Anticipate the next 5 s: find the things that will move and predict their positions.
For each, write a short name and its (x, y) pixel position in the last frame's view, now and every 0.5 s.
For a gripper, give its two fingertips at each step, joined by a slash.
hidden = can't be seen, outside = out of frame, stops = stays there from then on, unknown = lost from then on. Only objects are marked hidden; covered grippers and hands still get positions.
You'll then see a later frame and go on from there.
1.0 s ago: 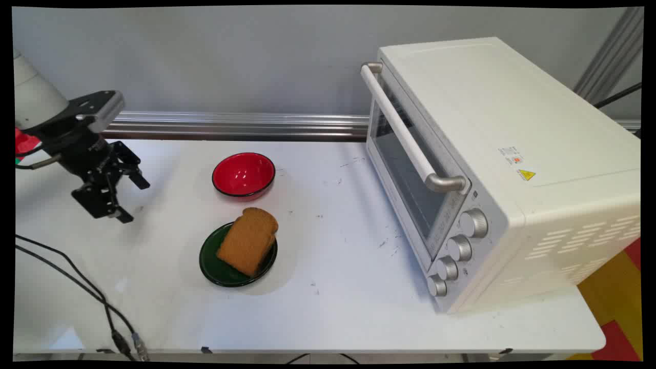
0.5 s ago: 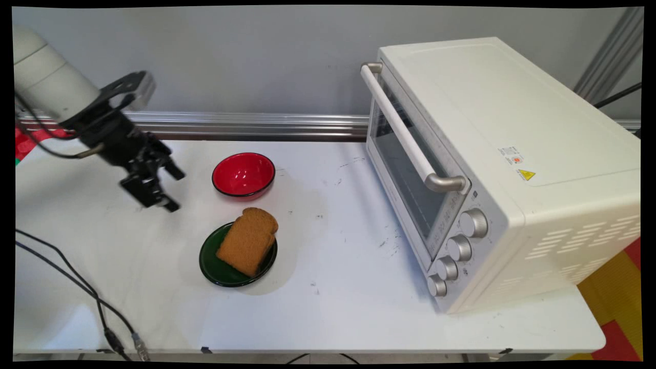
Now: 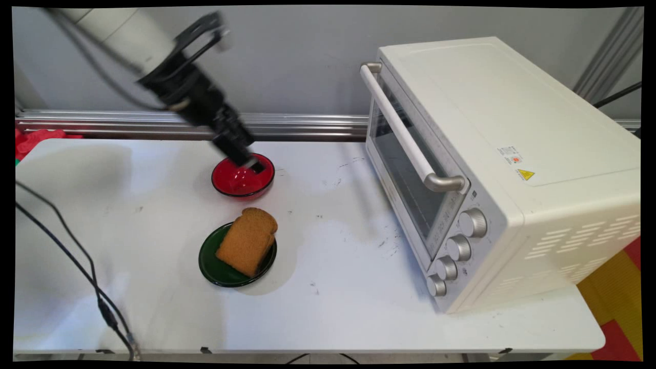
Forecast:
glass oven door with handle: (409, 159) (409, 159) (409, 159) (409, 159) (409, 159) (409, 159) (409, 159) (406, 160) (397, 162) (383, 167) (369, 173)
black robot gripper: (259, 169)/(251, 142) (339, 125)/(338, 117) (381, 103)/(376, 93) (396, 99)/(390, 89) (398, 98)/(392, 89) (399, 99)/(394, 92) (402, 111)/(397, 103) (402, 119)/(397, 110) (390, 129)/(385, 120) (367, 143)/(362, 135) (345, 158)/(342, 149)

